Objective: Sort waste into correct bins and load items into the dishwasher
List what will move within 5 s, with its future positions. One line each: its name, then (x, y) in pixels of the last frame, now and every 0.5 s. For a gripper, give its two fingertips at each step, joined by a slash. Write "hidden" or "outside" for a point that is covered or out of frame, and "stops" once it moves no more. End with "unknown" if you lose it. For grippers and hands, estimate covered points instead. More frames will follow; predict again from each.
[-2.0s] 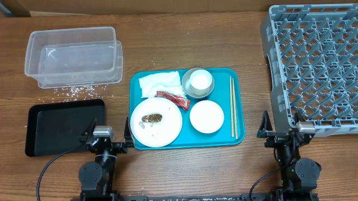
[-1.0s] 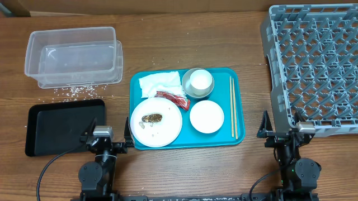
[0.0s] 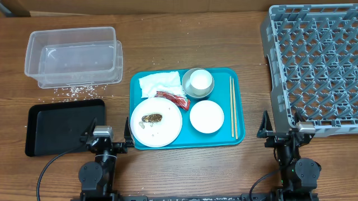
robot's left gripper: (97, 118)/(127, 118) (97, 118)/(127, 118) (97, 118)/(127, 118) (114, 117)/(140, 121) (134, 116)/(147, 130) (133, 116)/(144, 129) (125, 103)/(149, 104) (135, 126)/(165, 122) (153, 117)/(182, 115) (177, 112)/(178, 112) (185, 114)/(185, 114)

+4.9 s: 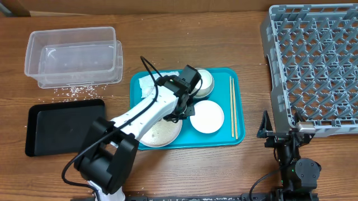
large white plate: (156, 122) (156, 122) (156, 122) (156, 122) (156, 122) (156, 122) (153, 125) (151, 125) (142, 120) (121, 117) (98, 115)
small white dish: (206, 117) (208, 117) (211, 117) (214, 118) (215, 118) (215, 118) (212, 120) stops
portion of white rice: (157, 126) (157, 126) (157, 126) (157, 126) (157, 126) (157, 126) (154, 128) (152, 129) (144, 124) (122, 122) (98, 120)
robot's left gripper: (182, 115)/(182, 115) (189, 113)/(189, 113) (191, 121)/(191, 121) (174, 122)/(186, 120) (178, 119)/(186, 118) (178, 123)/(182, 123) (177, 124)/(177, 124) (175, 122)/(175, 122) (166, 115)/(166, 115) (145, 109)/(145, 109) (110, 97)/(110, 97)

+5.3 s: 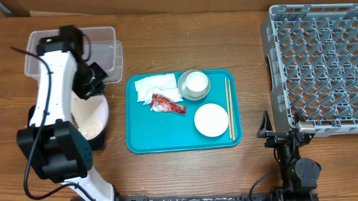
large white plate: (83, 114) (76, 113) (70, 111) (63, 110) (61, 108) (74, 106) (119, 114) (148, 124) (153, 125) stops
brown food scrap: (72, 119) (67, 122) (62, 124) (58, 127) stops
portion of white rice: (83, 119) (81, 123) (78, 126) (75, 130) stops
robot's left gripper: (102, 93)/(102, 93) (86, 88)/(86, 88) (72, 84)/(72, 84) (52, 91)/(52, 90) (49, 88)/(49, 88) (61, 91)/(61, 91) (138, 102)/(138, 102) (177, 121)/(177, 121) (175, 125)/(180, 125) (167, 118)/(177, 117) (149, 96)/(158, 92)

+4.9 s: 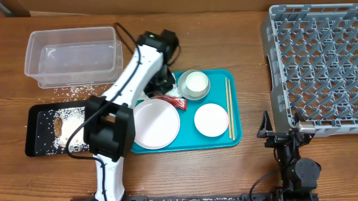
red wrapper: (169, 102) (169, 102) (169, 102) (170, 95) (171, 89) (126, 60) (91, 68) stops
robot's left gripper: (152, 97)/(161, 93) (158, 96)/(168, 88) (166, 103)/(173, 95) (168, 99)/(168, 99) (168, 80)/(168, 80) (110, 43)/(110, 43) (66, 49)/(73, 31) (133, 54)/(141, 47) (158, 85)/(170, 79) (150, 92)/(161, 87) (152, 95)/(162, 90)

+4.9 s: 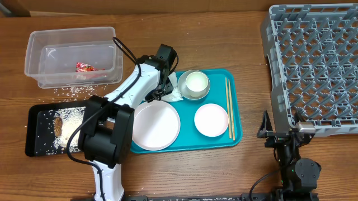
crumpled white tissue: (162, 94) (163, 93) (162, 92) (162, 92) (162, 92) (162, 92) (161, 90) (147, 73) (85, 46) (67, 75) (67, 75)
robot's left gripper: (151, 97)/(162, 92) (156, 93)/(159, 92) (156, 88)/(157, 88) (133, 84)/(151, 78) (143, 94)/(158, 91) (147, 92)/(156, 90) (157, 88)/(157, 88) (149, 60)/(149, 60) (76, 38)/(77, 36) (77, 56)/(97, 38) (140, 66)/(162, 63)

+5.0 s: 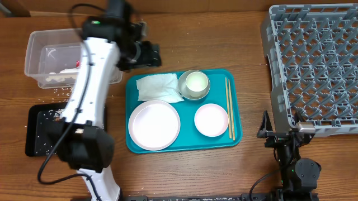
white paper napkin: (159, 88) (159, 89) (160, 90) (132, 42) (87, 55) (80, 88) stops
robot's left gripper: (140, 66)/(162, 63) (156, 91)/(172, 89) (163, 93)/(163, 93) (128, 40)/(128, 40) (67, 50)/(83, 38) (66, 63)/(85, 49) (67, 81)/(87, 70) (54, 93)/(71, 80) (58, 96)/(81, 82) (63, 93)/(85, 82) (75, 86)/(95, 80)

